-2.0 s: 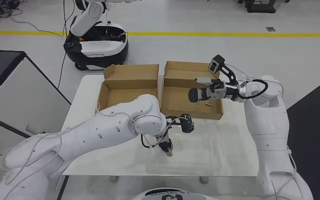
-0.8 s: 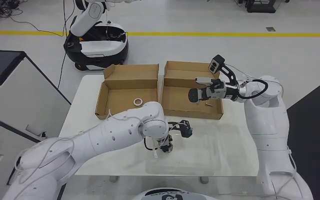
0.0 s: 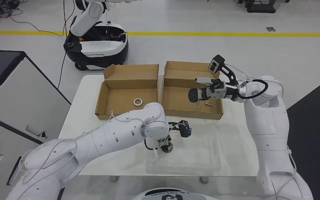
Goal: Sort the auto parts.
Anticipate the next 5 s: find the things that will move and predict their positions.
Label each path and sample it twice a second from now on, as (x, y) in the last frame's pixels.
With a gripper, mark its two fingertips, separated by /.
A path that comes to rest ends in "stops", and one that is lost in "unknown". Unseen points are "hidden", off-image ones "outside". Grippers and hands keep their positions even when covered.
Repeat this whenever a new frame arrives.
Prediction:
metal flange hub: (168, 147) (168, 147) (168, 147) (168, 147) (169, 145) (172, 143) (171, 136) (160, 123) (153, 116) (147, 114) (139, 104)
robot's left gripper: (165, 140)/(167, 152) (165, 140)/(167, 151) (165, 141)/(166, 151) (165, 141)/(167, 151) (165, 143)/(166, 148) (170, 138)/(171, 143) (169, 134)/(170, 140) (156, 119)/(158, 124) (149, 113)/(151, 118) (145, 113)/(147, 119) (137, 102)/(139, 105)

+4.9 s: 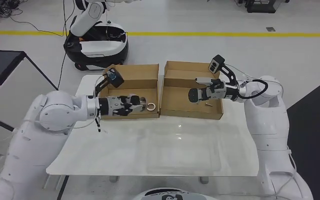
metal flange hub: (142, 104) (126, 106) (104, 105) (85, 104) (70, 104) (65, 102) (84, 106) (85, 110) (73, 112) (97, 117) (88, 114)
robot's left gripper: (140, 102)/(142, 106) (129, 106)/(128, 109) (108, 104)/(100, 106) (95, 106)/(85, 108) (89, 105)/(77, 106) (60, 100)/(44, 99) (94, 105)/(83, 105) (91, 114)/(78, 114) (80, 111)/(66, 110) (103, 118)/(92, 117) (92, 114)/(79, 113)

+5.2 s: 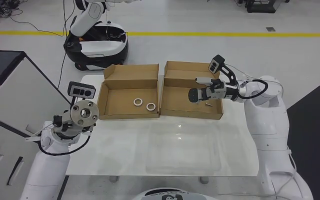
metal flange hub: (85, 113) (90, 112) (128, 101) (141, 84) (143, 80) (133, 86) (123, 94) (122, 98) (122, 101) stops
robot's left gripper: (92, 114)/(79, 113) (92, 114)/(79, 113) (131, 102)/(125, 101) (144, 81)/(144, 80) (143, 81)/(146, 80) (129, 87)/(134, 87) (120, 94)/(124, 95) (118, 99)/(122, 100) (115, 99)/(127, 102) (118, 93)/(140, 96) (128, 102)/(143, 99)

